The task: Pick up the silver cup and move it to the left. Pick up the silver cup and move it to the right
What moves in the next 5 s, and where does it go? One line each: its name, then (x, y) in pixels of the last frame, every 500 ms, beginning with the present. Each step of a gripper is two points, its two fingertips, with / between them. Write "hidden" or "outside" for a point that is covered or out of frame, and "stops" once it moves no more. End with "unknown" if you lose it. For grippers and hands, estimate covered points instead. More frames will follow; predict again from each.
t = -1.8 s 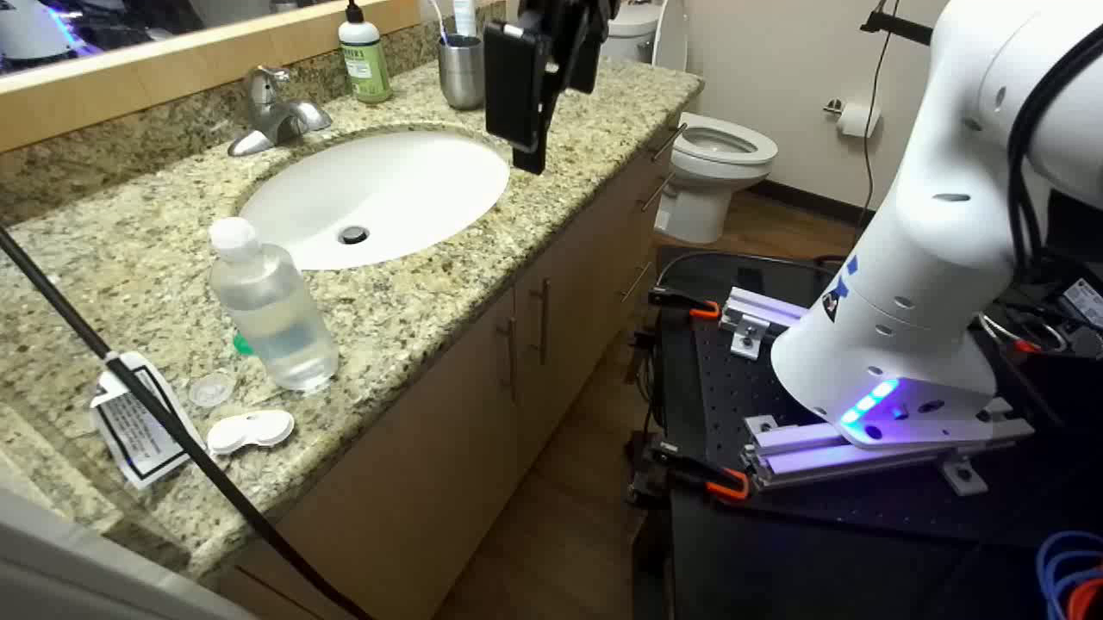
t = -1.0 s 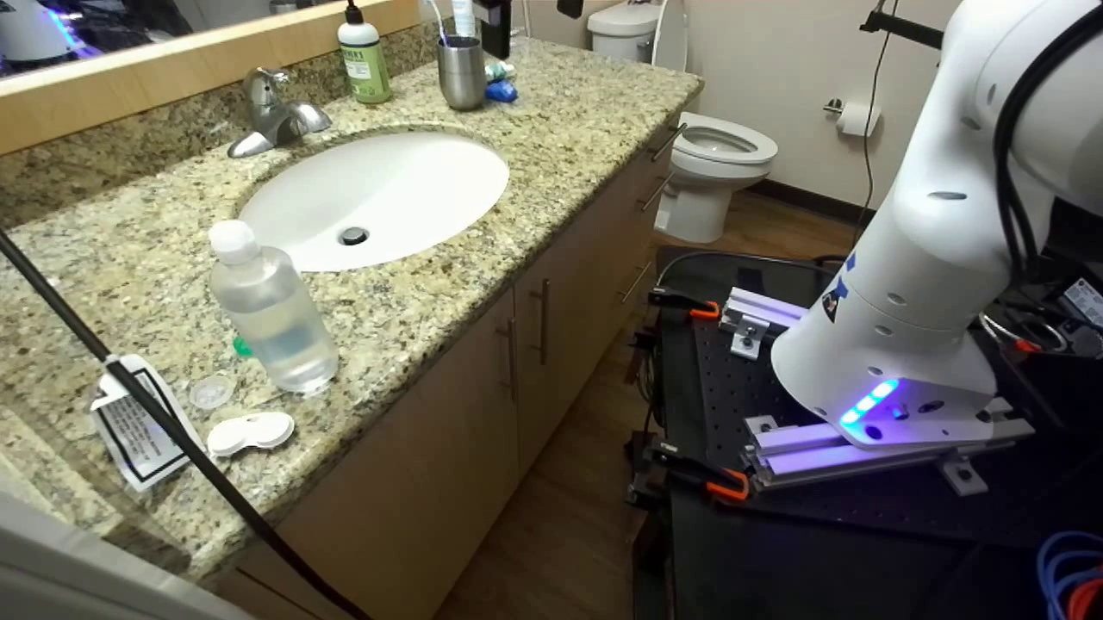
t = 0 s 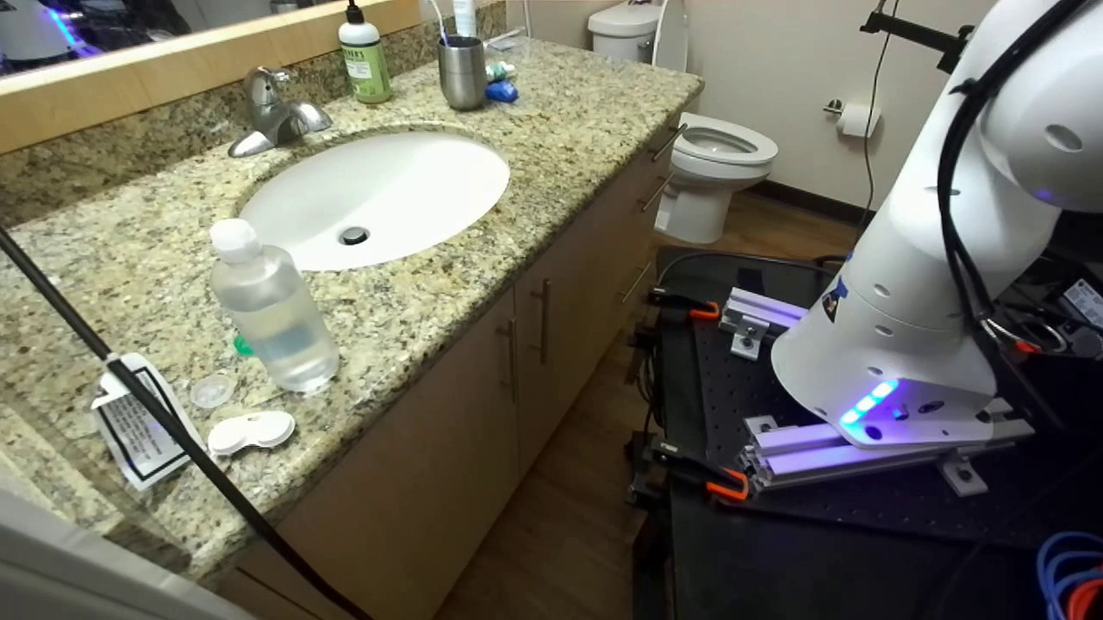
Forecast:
silver cup: (462, 72) (462, 72) (462, 72) (462, 72) (462, 72) (462, 72) (463, 76) (433, 66) (390, 58) (347, 54) (200, 72)
blue and white toothbrush: (446, 43) (446, 43) (446, 43) (446, 43) (446, 43) (446, 43) (446, 47) (408, 40) (359, 29) (311, 18) (148, 24)
black robot gripper: outside outside outside (455, 12)/(503, 22) (461, 31)/(499, 44) (467, 50)/(494, 65) (468, 64)/(482, 75) (441, 54)/(451, 60) (404, 45)/(416, 49) (367, 39)/(381, 42) (236, 60)/(253, 62)

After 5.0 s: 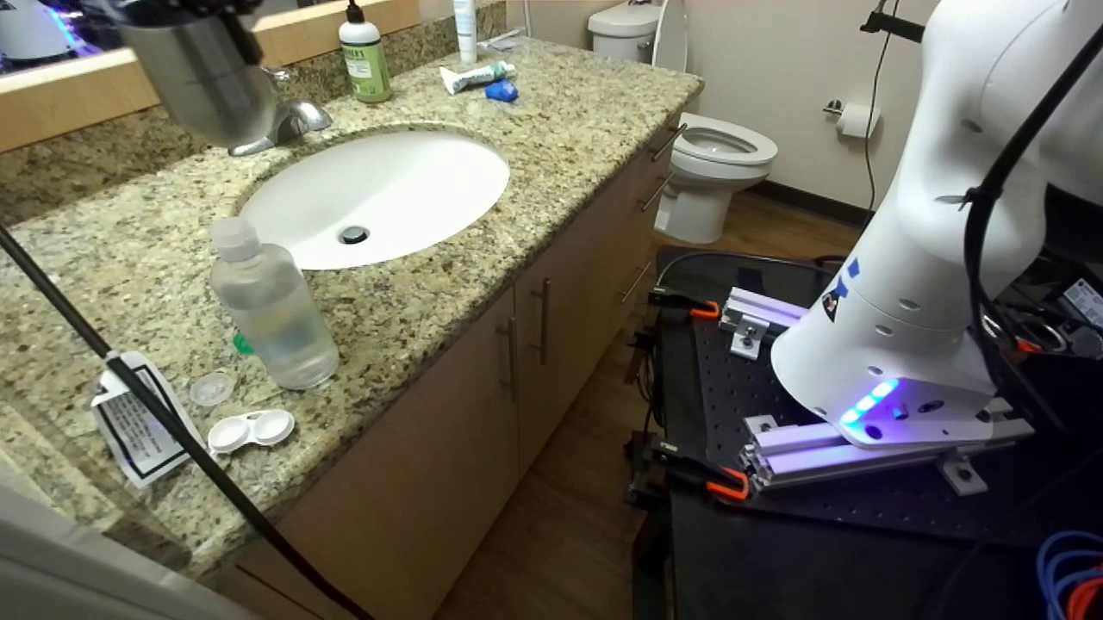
silver cup: (200, 72) (151, 68) (102, 65) (80, 85) (113, 147) (134, 162) (159, 174) stops
blue and white toothbrush: (148, 24) (98, 20) (47, 16) (25, 39) (58, 107) (81, 125) (114, 136) (120, 136) stops
black robot gripper: (236, 60)/(253, 62) (179, 59)/(195, 62) (122, 58)/(136, 62) (96, 79)/(108, 85) (128, 140)/(140, 147) (145, 157)/(157, 165) (162, 167)/(177, 177) outside outside outside outside

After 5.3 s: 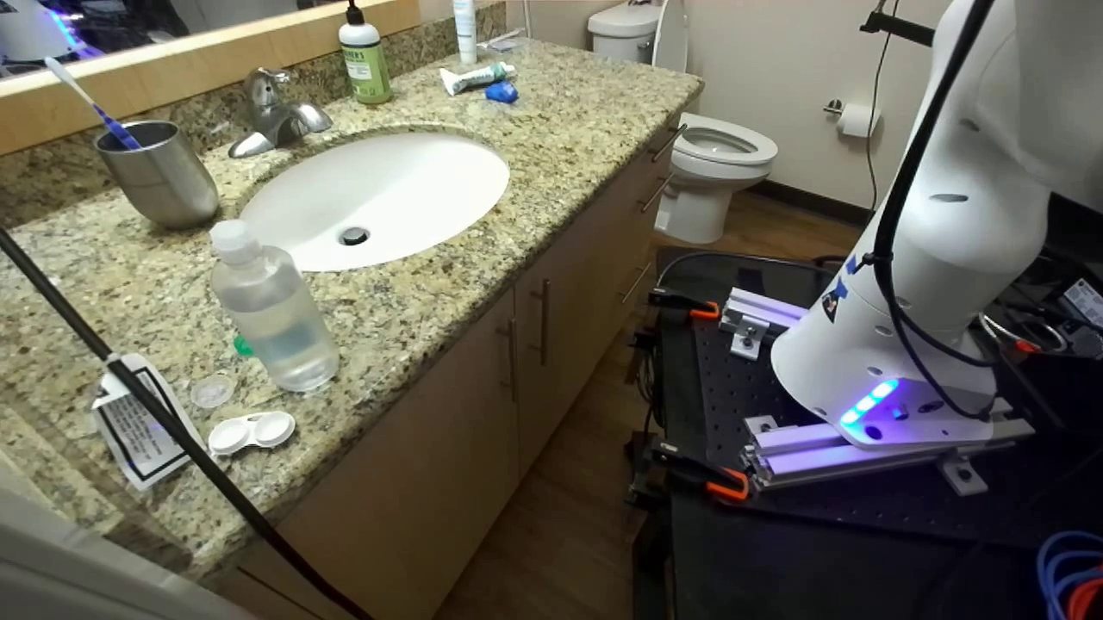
silver cup: (159, 174) (159, 174) (159, 174) (159, 174) (159, 174) (159, 174) (165, 170) (168, 162) (174, 96) (186, 2) hidden
blue and white toothbrush: (126, 136) (126, 136) (126, 136) (126, 136) (126, 136) (126, 136) (141, 126) (148, 115) (141, 107) hidden hidden
black robot gripper: outside outside (169, 43)/(214, 46) (129, 101)/(181, 121) (138, 123)/(191, 142) (151, 142)/(203, 159) (174, 155)/(202, 165) (183, 154)/(194, 159) (171, 136)/(181, 141) outside outside

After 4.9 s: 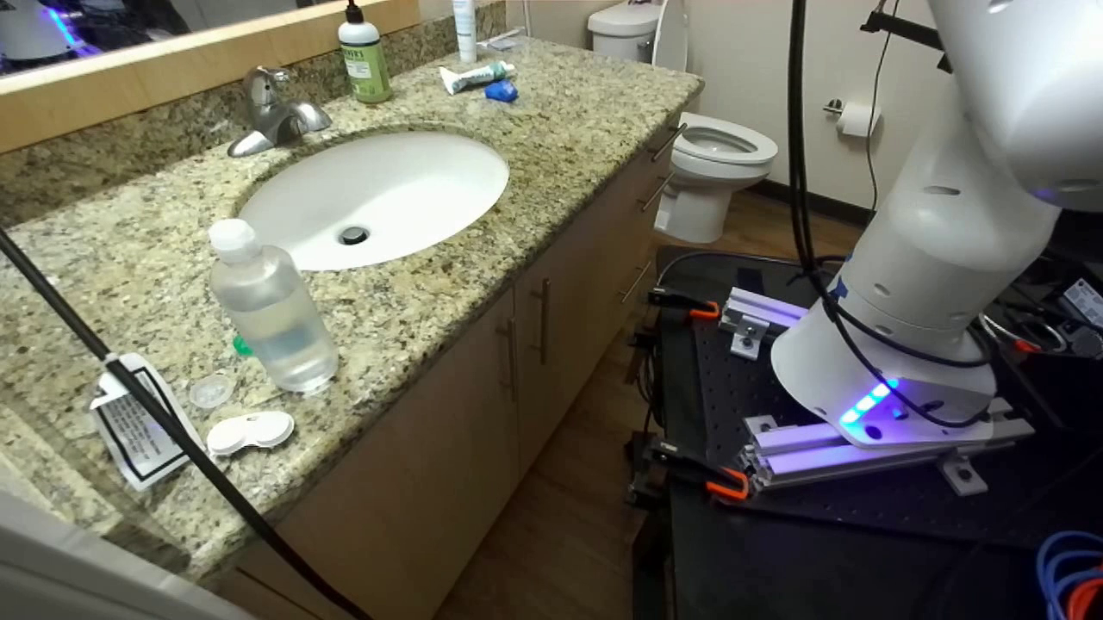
silver cup: hidden hidden (436, 43) (454, 51) (417, 57) (378, 43) (398, 38) (434, 54) (433, 44) (410, 54) (413, 66)
blue and white toothbrush: hidden hidden (434, 10) (456, 18) (428, 26) (390, 13) (405, 8) (438, 22) (437, 12) (417, 22) (422, 34)
black robot gripper: outside outside (427, 28)/(420, 31) (445, 39)/(438, 42) (409, 43)/(402, 46) (371, 24)/(364, 26) (389, 21)/(382, 23) (426, 42)/(419, 46) (426, 31)/(419, 34) (403, 42)/(397, 46) (407, 54)/(400, 59)

